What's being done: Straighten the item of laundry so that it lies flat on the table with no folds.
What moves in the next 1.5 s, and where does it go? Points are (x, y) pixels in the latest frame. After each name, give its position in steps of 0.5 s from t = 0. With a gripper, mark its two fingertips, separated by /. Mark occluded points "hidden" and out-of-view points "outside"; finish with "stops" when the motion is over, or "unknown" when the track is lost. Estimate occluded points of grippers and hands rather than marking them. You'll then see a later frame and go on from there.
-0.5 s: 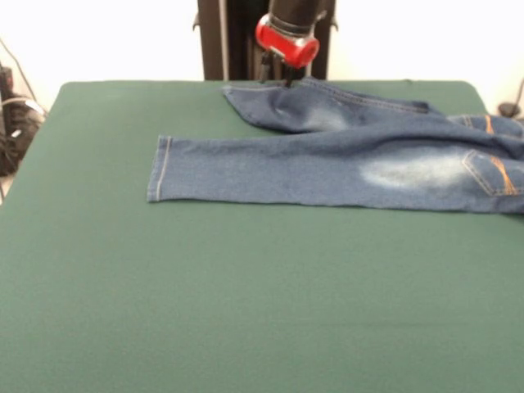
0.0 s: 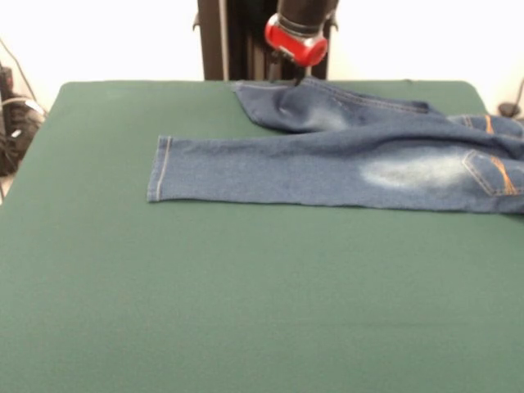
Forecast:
gripper: (291, 93)/(275, 82) (304, 90)/(288, 79) (318, 81)/(302, 71) (322, 79)/(306, 68)

